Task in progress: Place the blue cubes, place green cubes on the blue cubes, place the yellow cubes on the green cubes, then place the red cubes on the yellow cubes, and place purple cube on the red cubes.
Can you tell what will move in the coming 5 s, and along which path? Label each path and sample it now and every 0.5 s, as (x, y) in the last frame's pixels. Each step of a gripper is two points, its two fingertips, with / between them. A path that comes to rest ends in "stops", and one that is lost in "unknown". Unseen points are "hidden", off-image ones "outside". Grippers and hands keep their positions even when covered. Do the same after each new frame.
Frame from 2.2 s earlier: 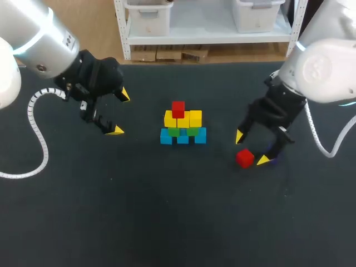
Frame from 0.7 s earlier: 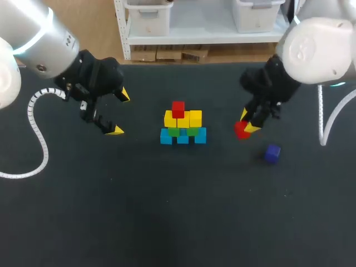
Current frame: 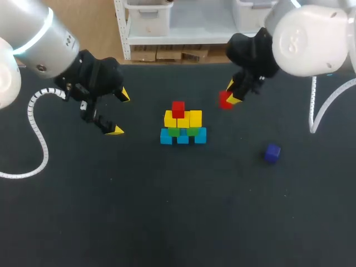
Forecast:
red cube: (226, 100) (210, 101) (200, 103) (194, 106) (192, 107) stops
robot's right gripper: (230, 101)/(230, 92) (212, 100)/(212, 92) (202, 103)/(202, 95) (198, 107)/(198, 99) (196, 109)/(196, 100) (195, 109)/(195, 101) (195, 110)/(194, 102) (195, 110)/(194, 102) (195, 110)/(195, 102) (194, 112)/(193, 100) (215, 110)/(217, 86)

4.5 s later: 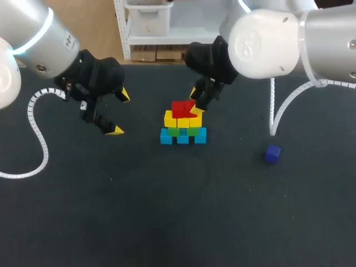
purple cube: (272, 154) (272, 154) (272, 154) (272, 154) (272, 154) (272, 154) (272, 154) (270, 152) (258, 115) (224, 91) (201, 93)
robot's right gripper: (194, 112)/(193, 100) (215, 110)/(217, 86) (247, 134)/(252, 110) (271, 156)/(278, 131) (278, 167)/(285, 142) (278, 170)/(285, 145) (276, 168)/(281, 147) (276, 158)/(278, 150) (265, 122)/(266, 113) (231, 95)/(230, 86) (201, 95)/(200, 87)

